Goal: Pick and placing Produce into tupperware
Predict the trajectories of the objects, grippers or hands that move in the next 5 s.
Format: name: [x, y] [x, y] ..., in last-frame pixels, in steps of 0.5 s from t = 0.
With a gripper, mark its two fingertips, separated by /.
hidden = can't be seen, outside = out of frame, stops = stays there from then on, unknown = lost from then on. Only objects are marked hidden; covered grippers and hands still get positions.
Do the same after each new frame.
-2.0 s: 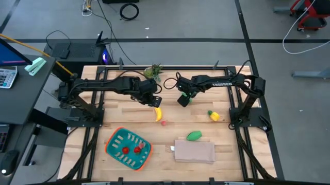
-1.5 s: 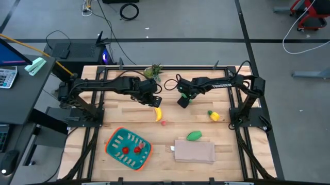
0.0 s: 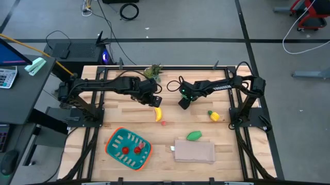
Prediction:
green toy cucumber: [187, 97] [186, 97] [177, 97] [158, 108] [137, 134] [133, 150] [134, 155] [136, 157] [137, 161] stops
teal basket with orange rim: [128, 149] [128, 149] [128, 149] [128, 149] [128, 149] [128, 149] [129, 152] [133, 156] [130, 152] stops
robot's left gripper: [151, 103]/[156, 104] [156, 102]/[159, 103] [152, 96]/[153, 96] [144, 85]/[145, 85] [136, 77]/[137, 77] [130, 76]/[130, 76] [129, 78]/[129, 78] [129, 78]/[129, 78] [129, 78]/[129, 78] [137, 84]/[139, 86] [147, 96]/[153, 98]
robot's right gripper: [184, 102]/[189, 97] [185, 100]/[187, 98] [180, 100]/[182, 97] [155, 113]/[156, 110] [137, 140]/[136, 135] [135, 155]/[135, 150] [137, 159]/[137, 155] [136, 160]/[135, 154] [134, 156]/[133, 149] [137, 130]/[137, 123] [177, 93]/[180, 87]

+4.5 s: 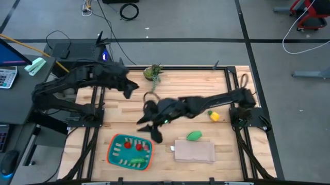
yellow toy banana: hidden [158, 114] [158, 114] [158, 114] [158, 114] [158, 114] [158, 114] [158, 114] [158, 115] [161, 119] [164, 128]
robot's left gripper: [137, 84]/[139, 86] [147, 96]/[153, 98] [156, 109]/[162, 110] [155, 113]/[162, 114] [155, 113]/[162, 114] [155, 112]/[162, 111] [155, 113]/[162, 112] [155, 114]/[162, 113] [156, 114]/[161, 114] [158, 118]/[162, 118] [168, 127]/[172, 128]
robot's right gripper: [137, 130]/[137, 123] [177, 93]/[180, 87] [194, 77]/[198, 71] [195, 72]/[199, 66] [197, 68]/[201, 62] stops

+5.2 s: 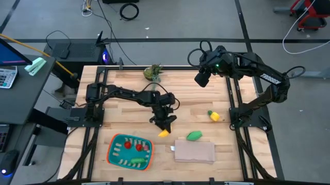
yellow toy banana: [165, 132] [148, 141] [130, 151] stops
robot's left gripper: [166, 133]/[170, 133] [154, 145]/[158, 146] [133, 150]/[136, 153] [130, 148]/[133, 152] [130, 149]/[133, 153] [131, 150]/[135, 154] [131, 150]/[135, 154] [132, 148]/[136, 152] [135, 148]/[138, 152] [156, 131]/[160, 134] [165, 120]/[168, 124]

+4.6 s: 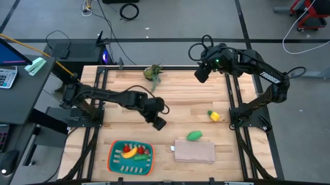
robot's left gripper: [158, 125]/[162, 128] [165, 120]/[168, 124] [163, 118]/[165, 123] [163, 120]/[165, 125] [164, 121]/[165, 126] [164, 122]/[165, 126] [158, 123]/[158, 124] [135, 142]/[135, 143] [126, 160]/[126, 162] [125, 163]/[125, 165] [128, 159]/[128, 164]
robot's right gripper: [198, 63]/[203, 58] [198, 63]/[203, 58] [198, 63]/[203, 58] [197, 63]/[202, 58] [197, 62]/[203, 58] [197, 62]/[203, 58] [197, 62]/[203, 58] [198, 63]/[203, 58] [197, 62]/[203, 58] [197, 63]/[202, 59] [195, 69]/[200, 65]

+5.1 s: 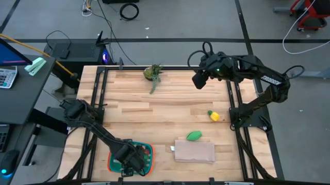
robot's left gripper: [128, 158]/[128, 164] [132, 152]/[132, 157] [153, 123]/[153, 127] [166, 100]/[167, 105] [167, 97]/[169, 102] stops
robot's right gripper: [194, 70]/[199, 66] [202, 75]/[207, 70] [203, 91]/[206, 86] [208, 115]/[211, 109] [218, 120]/[224, 111] [216, 123]/[221, 114] [212, 119]/[218, 112] [211, 119]/[218, 112] [211, 121]/[217, 113] stops

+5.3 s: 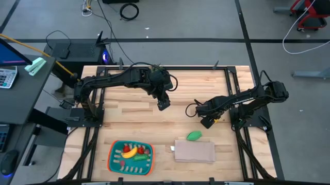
yellow toy pineapple: [213, 118] [208, 116] hidden [185, 101] [172, 115] [157, 133] [141, 151] [134, 157] [137, 157] [139, 158] [141, 162]
robot's left gripper: [167, 96]/[169, 101] [164, 98]/[166, 103] [148, 115]/[148, 121] [140, 126]/[140, 133] [136, 120]/[138, 126] [133, 101]/[135, 107] [130, 90]/[133, 96] [129, 88]/[132, 94] [128, 84]/[131, 89] stops
robot's right gripper: [211, 120]/[216, 116] [205, 118]/[210, 113] [190, 110]/[195, 106] [184, 106]/[189, 101] [173, 115]/[176, 109] [155, 138]/[156, 132] [142, 154]/[141, 147] [132, 160]/[131, 152] [138, 162]/[137, 154] [142, 162]/[139, 154] [142, 164]/[139, 154]

